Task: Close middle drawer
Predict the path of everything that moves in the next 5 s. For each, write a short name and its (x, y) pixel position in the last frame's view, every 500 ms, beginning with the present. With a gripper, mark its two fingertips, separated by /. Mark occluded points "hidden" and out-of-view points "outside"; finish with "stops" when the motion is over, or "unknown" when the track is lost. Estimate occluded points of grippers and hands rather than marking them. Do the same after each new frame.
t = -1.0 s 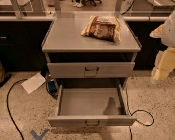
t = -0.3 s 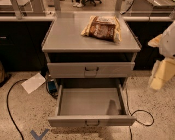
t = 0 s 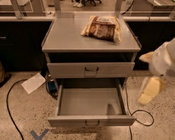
grey drawer with black handle: (91, 104) (91, 104) (91, 104) (91, 104) (91, 104) (91, 104) (91, 104) (91, 104) (91, 104) (91, 103) (91, 100)
robot gripper: (140, 58)/(140, 104) (127, 78)/(121, 123) (117, 100)/(107, 139) (117, 101)/(106, 139) (115, 102)/(106, 138) (117, 108)/(108, 139) (117, 110)/(108, 139) (113, 115)/(106, 139) (109, 120)/(104, 139) (108, 119)/(102, 139) (107, 116)/(100, 139)

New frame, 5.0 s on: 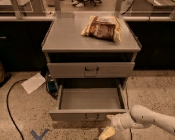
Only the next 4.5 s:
grey drawer with black handle: (91, 100) (91, 96) (91, 93) (91, 91) (91, 91) (90, 87) (90, 86) (90, 85) (90, 83) (90, 83)
robot gripper: (107, 116)/(100, 139) (105, 110)/(99, 132) (105, 106)/(99, 126) (104, 102)/(98, 121) (104, 100)/(98, 119) (104, 95)/(97, 112) (103, 94)/(97, 109) (102, 93)/(96, 107) (103, 89)/(96, 104) (102, 89)/(96, 104)

